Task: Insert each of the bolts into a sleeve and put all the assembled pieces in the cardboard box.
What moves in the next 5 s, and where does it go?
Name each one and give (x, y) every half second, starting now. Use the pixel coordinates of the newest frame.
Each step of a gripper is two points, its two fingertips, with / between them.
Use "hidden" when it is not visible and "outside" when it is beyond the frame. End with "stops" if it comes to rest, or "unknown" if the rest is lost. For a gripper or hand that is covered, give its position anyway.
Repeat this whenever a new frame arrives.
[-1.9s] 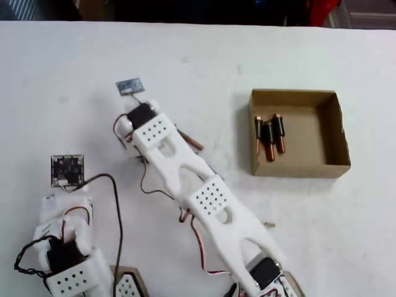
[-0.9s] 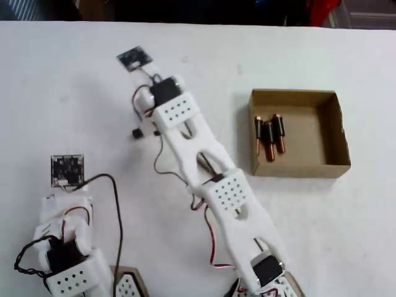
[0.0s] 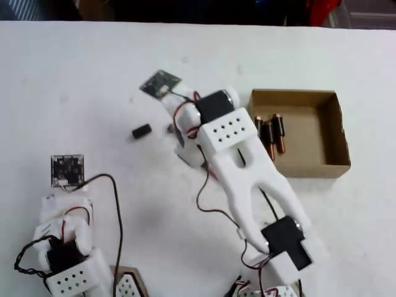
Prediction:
black sleeve: hidden hidden hidden hidden hidden (244, 146) (242, 141) (239, 135) (245, 131) (250, 127) (255, 123)
right gripper: (194, 150)/(202, 145) (209, 160)/(217, 153) (224, 166)/(233, 159) (231, 164)/(240, 158) (245, 155)/(255, 150) (238, 147)/(249, 142) (236, 141)/(248, 137) (233, 136)/(246, 132) (238, 131)/(251, 128) (242, 126)/(257, 124) (246, 121)/(262, 119)

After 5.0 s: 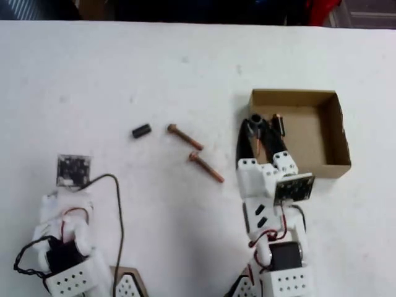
black sleeve: (255, 123) (254, 124) (253, 126) (252, 127) (252, 127) (252, 127) (252, 129) stops
left gripper: (66, 194)/(71, 194) (69, 178)/(74, 180) (84, 158)/(88, 160) (79, 148)/(83, 150) (87, 149)/(97, 153) (129, 139)/(145, 142) (147, 140)/(170, 136) (166, 141)/(195, 131) (167, 142)/(193, 127) (168, 143)/(191, 123) (168, 143)/(191, 123)
right gripper: (246, 121)/(262, 119) (245, 122)/(261, 120) (244, 125)/(260, 124) (244, 126)/(259, 124) (244, 126)/(259, 124) (244, 127)/(259, 125) (243, 128)/(258, 126) stops

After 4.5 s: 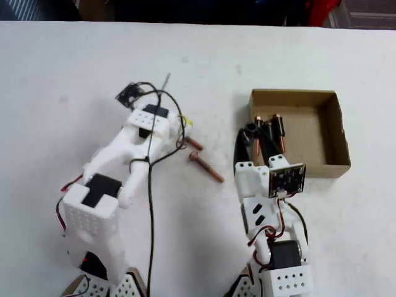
black sleeve: (250, 131) (250, 131) (250, 131) (250, 131) (250, 131) (250, 131) (250, 131) (250, 131) (251, 132) (246, 133) (221, 140)
copper bolt: (185, 137) (185, 137) (177, 148) (176, 149) (157, 153) (153, 156) (153, 157) (151, 156) (147, 155) (149, 164) (142, 165)
copper bolt: (206, 167) (206, 167) (200, 187) (207, 207) stops
left gripper: (168, 143)/(191, 123) (168, 143)/(191, 123) (167, 144)/(175, 137) (166, 144)/(174, 138) (152, 146)/(161, 144) (148, 149)/(161, 150) (147, 151)/(163, 151) (147, 149)/(159, 150) (145, 147)/(153, 148) (149, 155)/(158, 159) (138, 153)/(147, 156)
right gripper: (242, 129)/(257, 127) (242, 129)/(257, 127) (242, 130)/(257, 128) (242, 130)/(257, 128) (242, 130)/(257, 128) (242, 130)/(257, 128) (242, 130)/(257, 128) (242, 130)/(257, 129) (243, 131)/(257, 129) (238, 133)/(252, 130) (213, 141)/(227, 135)

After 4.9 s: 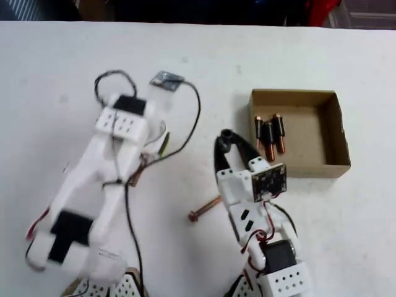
black sleeve: (226, 137) (199, 150) (184, 156) (179, 157) (177, 158) (175, 158) (175, 159) stops
copper bolt: (142, 165) hidden (116, 113) (126, 115) (142, 120) (158, 124) (162, 127) (164, 131) (168, 134) (172, 139) (174, 147)
left gripper: (142, 155)/(151, 158) (122, 145)/(130, 148) (112, 121)/(122, 123) (120, 109)/(132, 111) (134, 110)/(147, 112) (148, 111)/(162, 113) (152, 113)/(166, 115) (153, 115)/(167, 117) (158, 118)/(172, 121) (163, 123)/(177, 127) (165, 134)/(180, 137)
right gripper: (218, 138)/(233, 133) (191, 151)/(205, 145) (176, 158)/(189, 150) (172, 160)/(185, 150) (170, 161)/(183, 151) (168, 162)/(181, 151) stops

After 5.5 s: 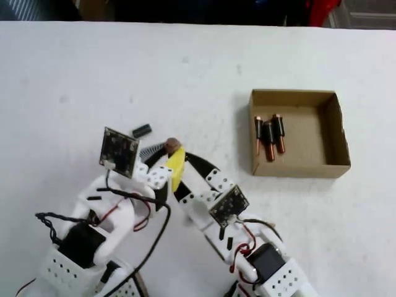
black sleeve: (176, 161) (180, 159) (186, 157) (185, 158) (187, 158) (194, 157) (202, 156) (210, 155) (219, 154) (228, 153) (247, 146)
copper bolt: (175, 156) (181, 161) (187, 158) (186, 159) (187, 159) (195, 158) (202, 157) (210, 156) (219, 155) (228, 154) (247, 146)
left gripper: (168, 144)/(182, 148) (163, 142)/(208, 160) (142, 123)/(191, 137) (137, 121)/(168, 126) (135, 124)/(142, 126) (119, 140)/(124, 141) (103, 155)/(107, 156) (94, 167)/(97, 168) (94, 175)/(98, 176) (94, 183)/(99, 183) (97, 188)/(101, 189)
right gripper: (168, 164)/(182, 153) (172, 161)/(186, 150) (178, 158)/(192, 147) (177, 159)/(191, 149) (178, 159)/(193, 149) (186, 157)/(200, 148) (193, 155)/(208, 147) (202, 154)/(216, 147) (211, 152)/(225, 146) (220, 151)/(235, 146) (239, 144)/(255, 141)

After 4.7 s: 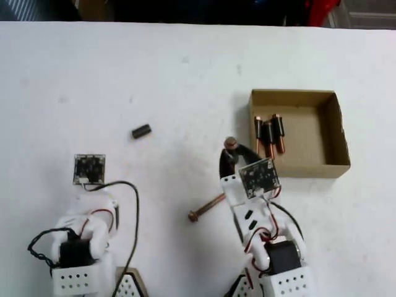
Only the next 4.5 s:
black sleeve: (231, 152) (258, 142) (285, 118) hidden hidden hidden hidden hidden hidden hidden
copper bolt: (231, 153) (258, 141) (286, 117) (291, 124) hidden hidden hidden hidden hidden hidden
right gripper: (224, 150)/(238, 146) (248, 141)/(266, 138) (278, 117)/(293, 117) (288, 124)/(301, 125) (292, 128)/(308, 129) (290, 106)/(311, 107) (282, 69)/(305, 68) (268, 41)/(290, 38) (253, 13)/(275, 7) (250, 7)/(272, 1)

